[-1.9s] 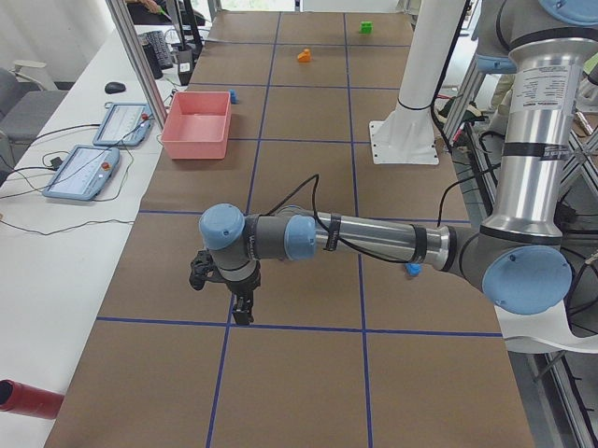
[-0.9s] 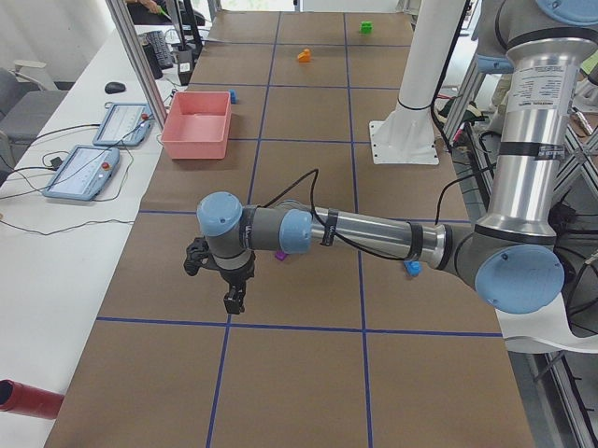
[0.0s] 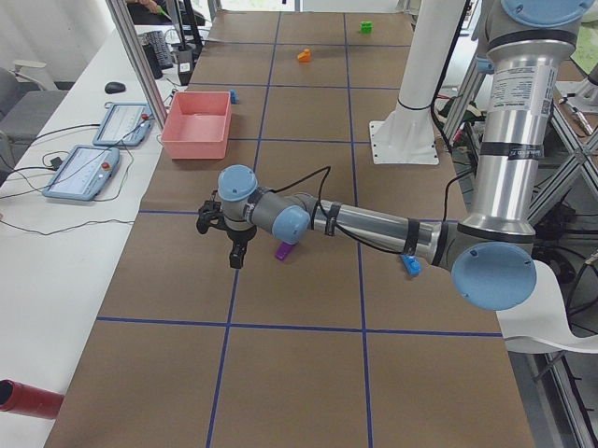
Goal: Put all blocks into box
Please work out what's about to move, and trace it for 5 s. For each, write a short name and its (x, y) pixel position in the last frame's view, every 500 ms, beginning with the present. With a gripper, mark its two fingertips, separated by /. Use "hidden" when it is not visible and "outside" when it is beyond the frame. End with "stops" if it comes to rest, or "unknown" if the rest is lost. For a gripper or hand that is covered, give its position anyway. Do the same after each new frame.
purple block: (286, 246) (286, 246) (286, 246) (286, 246) (287, 234) (288, 222) (288, 209) (275, 173) (265, 150) (259, 144) (242, 128)
robot's left gripper: (243, 262)/(249, 235) (260, 250)/(252, 227) (279, 256)/(264, 238) (291, 258)/(274, 241) (291, 251)/(278, 237) (290, 243)/(284, 236) (295, 206)/(289, 200) (280, 160)/(275, 154) (273, 154)/(268, 148) (269, 147)/(263, 141) (244, 119)/(238, 114)
robot's right gripper: (285, 5)/outside (285, 6)/(287, 0) (284, 8)/(286, 3) (281, 10)/(284, 6) (282, 12)/(284, 7) (282, 14)/(285, 9) (285, 26)/(286, 19) (293, 46)/(293, 38) (299, 54)/(298, 45) (303, 60)/(302, 51) (305, 62)/(304, 56)

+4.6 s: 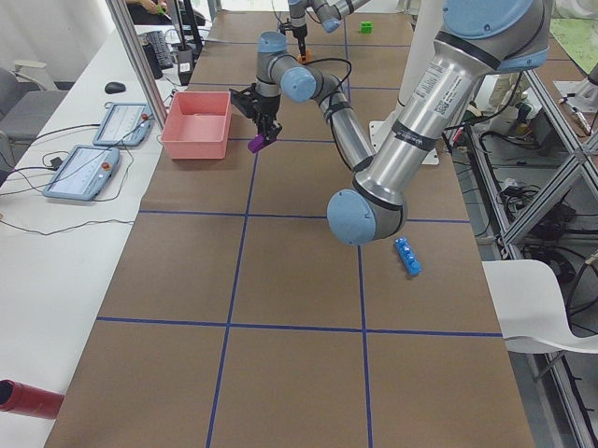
purple block: (258, 143) (238, 125) (219, 107) (206, 98) (209, 113) (212, 127) (213, 133) stops
orange block: (304, 56) (301, 51) (299, 46) (290, 41) (267, 34) (243, 27) (224, 42) (207, 73) (209, 93) (212, 113) (213, 122)
robot's left gripper: (267, 145)/(261, 139) (238, 110)/(232, 105) (217, 91)/(211, 86) (209, 102)/(204, 96) (212, 111)/(205, 101) (214, 112)/(202, 96) (224, 129)/(214, 111) (255, 145)/(250, 127) (276, 158)/(273, 140) (280, 161)/(277, 142) (282, 158)/(280, 139)
robot's right gripper: (304, 61)/(303, 52) (305, 62)/(304, 56) (302, 55)/(301, 52) (293, 40)/(293, 37) (277, 29)/(277, 27) (248, 22)/(248, 21) (218, 42)/(219, 40) (207, 75)/(208, 72) (205, 94)/(206, 88) (204, 83)/(206, 74) (222, 76)/(222, 67)

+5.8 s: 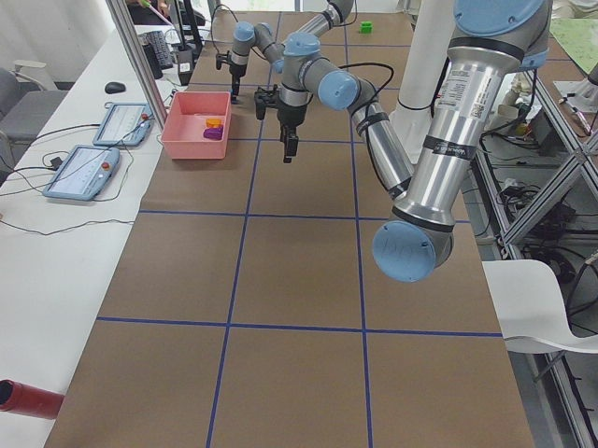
small blue block: (233, 96) (231, 95) (229, 91) (218, 70) (211, 66) (210, 80) (208, 94) (208, 104) (208, 110) stops
robot's left gripper: (286, 162)/(283, 143) (286, 163)/(283, 144) (284, 165)/(281, 146) (288, 178)/(287, 160) (319, 199)/(325, 182) (353, 214)/(365, 200) (374, 222)/(387, 208) (387, 226)/(402, 212) (399, 236)/(417, 225) (404, 248)/(423, 237) (403, 255)/(422, 245)
robot's right gripper: (234, 100)/(234, 89) (231, 103)/(231, 94) (229, 90)/(229, 86) (218, 63)/(219, 59) (202, 65)/(205, 62) (201, 90)/(204, 87) (207, 104)/(209, 100) (198, 97)/(203, 89) (189, 69)/(195, 59) (191, 46)/(196, 35) (195, 39)/(200, 29)

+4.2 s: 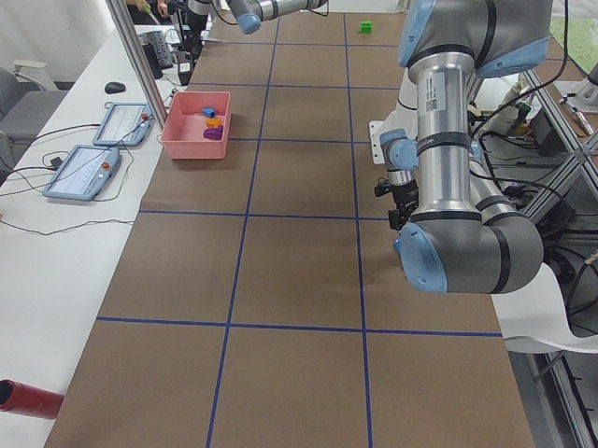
long blue block: (407, 257) hidden hidden hidden hidden hidden hidden hidden (397, 189) (368, 174) (321, 151)
robot's left gripper: (404, 240)/(423, 229) (403, 253)/(422, 242) (403, 255)/(422, 245) (403, 256)/(422, 246) (404, 257)/(421, 248) (406, 256)/(419, 249) (410, 248)/(416, 244) (410, 237)/(416, 233) (408, 199)/(412, 193) (375, 177)/(377, 172) (320, 156)/(322, 150)
robot's right gripper: (188, 60)/(194, 49) (194, 42)/(198, 31) (196, 39)/(200, 28) (196, 39)/(200, 29) (200, 32)/(203, 22) (217, 13)/(218, 1) outside outside outside outside outside

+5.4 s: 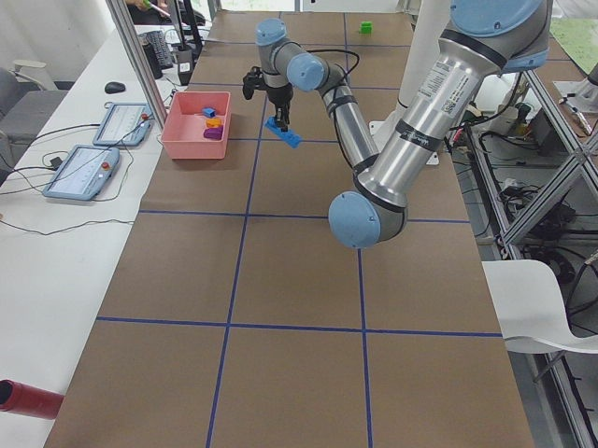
long blue block: (282, 132) (241, 104) (204, 81) (200, 89) (196, 98) (192, 109) (187, 125) (187, 134) (191, 135) stops
robot's left gripper: (287, 133)/(288, 127) (245, 89)/(246, 83) (205, 83)/(205, 76) (194, 96)/(194, 90) (194, 102)/(195, 96) (193, 101)/(194, 96) (189, 102)/(190, 95) (191, 105)/(194, 88) (192, 105)/(195, 87) (195, 97)/(198, 79) (211, 88)/(214, 70)
robot's right gripper: (312, 2)/outside (336, 13)/(331, 4) (352, 20)/(347, 12) (355, 22)/(350, 14) (357, 24)/(353, 17) (360, 25)/(356, 19) (363, 27)/(360, 21) (365, 28)/(362, 22) (365, 29)/(363, 24) (357, 29)/(356, 27) (347, 25)/(346, 23)

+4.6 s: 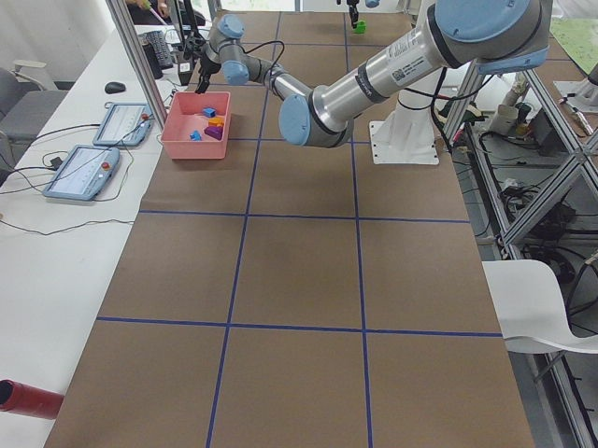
green block: (359, 27) hidden hidden hidden hidden (213, 58) (208, 73) (199, 100) (191, 115) stops
robot's left gripper: (197, 93)/(201, 75) (215, 90)/(217, 72) (234, 130)/(236, 111) (251, 187)/(256, 169) (265, 244)/(273, 223) (267, 270)/(273, 247) (258, 294)/(269, 267) (255, 297)/(266, 270) (253, 296)/(264, 269) (249, 305)/(260, 277) (260, 326)/(269, 296)
robot's right gripper: (355, 28)/(354, 26) (345, 23)/(344, 21) (325, 5)/(324, 3) outside (252, 26)/(252, 22) (214, 55)/(215, 51) (194, 76)/(196, 72) (191, 87)/(194, 83) (188, 84)/(194, 74) (214, 49)/(216, 39) (256, 20)/(252, 12)

